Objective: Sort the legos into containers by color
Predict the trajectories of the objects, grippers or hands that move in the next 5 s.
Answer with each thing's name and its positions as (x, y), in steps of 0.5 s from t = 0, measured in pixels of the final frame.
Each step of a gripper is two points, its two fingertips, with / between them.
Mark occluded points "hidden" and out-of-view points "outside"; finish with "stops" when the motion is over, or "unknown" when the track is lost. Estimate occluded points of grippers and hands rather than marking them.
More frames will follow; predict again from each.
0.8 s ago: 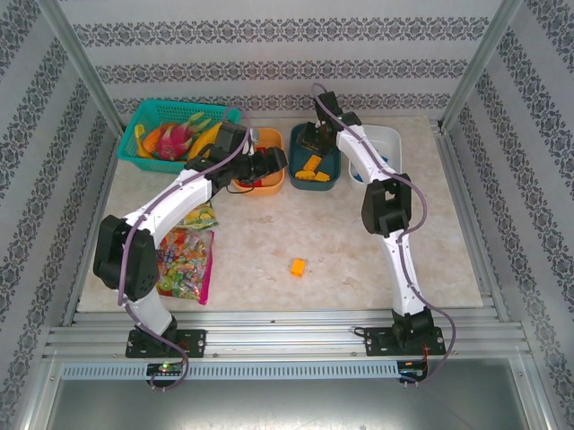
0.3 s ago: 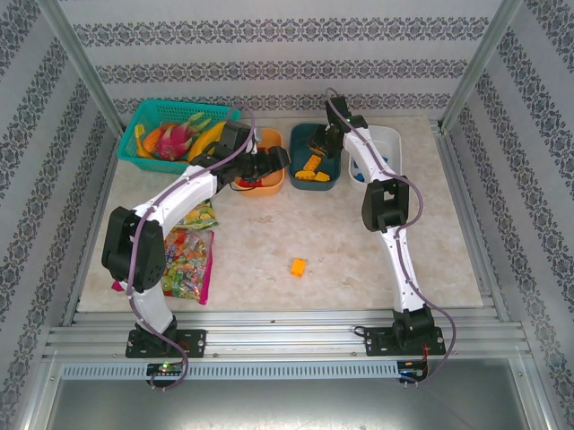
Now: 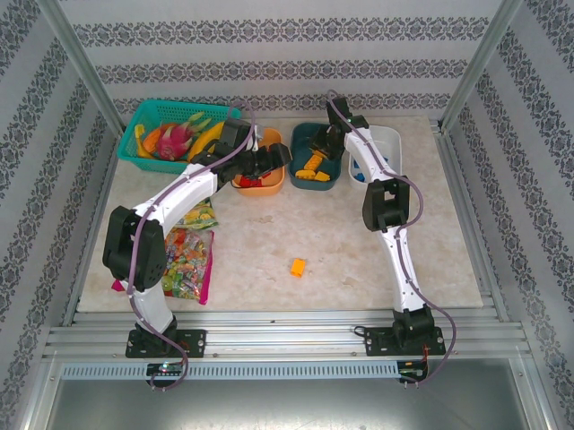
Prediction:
yellow lego brick: (298, 267) (298, 267) (298, 267) (298, 268) (300, 260) (309, 219) (319, 178) (324, 170) (328, 169) stops
robot's left gripper: (270, 167)/(288, 159) (267, 170)/(286, 161) (238, 211)/(258, 205) (230, 248)/(248, 243) (231, 251)/(249, 247) (233, 248)/(251, 244) (256, 207)/(273, 199) (281, 170)/(297, 162) (285, 164)/(301, 156) (269, 167)/(286, 159) (227, 202)/(253, 193)
robot's right gripper: (314, 148)/(324, 155) (311, 140)/(326, 148) (290, 191)/(310, 194) (288, 251)/(311, 256) (289, 266)/(306, 271) (294, 257)/(304, 259) (313, 176)/(322, 177) (325, 163)/(333, 163) (321, 163)/(336, 165) (317, 153)/(340, 156) (338, 206)/(372, 207)

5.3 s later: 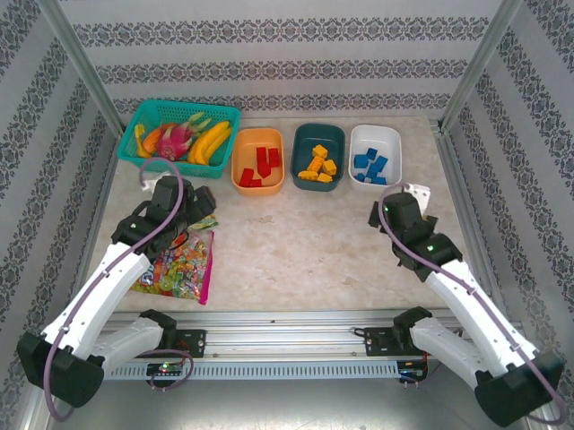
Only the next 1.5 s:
robot's left gripper: (175, 214)/(206, 198) (146, 219)/(179, 211) (161, 205)/(191, 201) (164, 206)/(195, 203)
robot's right gripper: (382, 208)/(418, 218) (387, 212)/(420, 217) (381, 192)/(412, 196) (379, 196)/(410, 200)

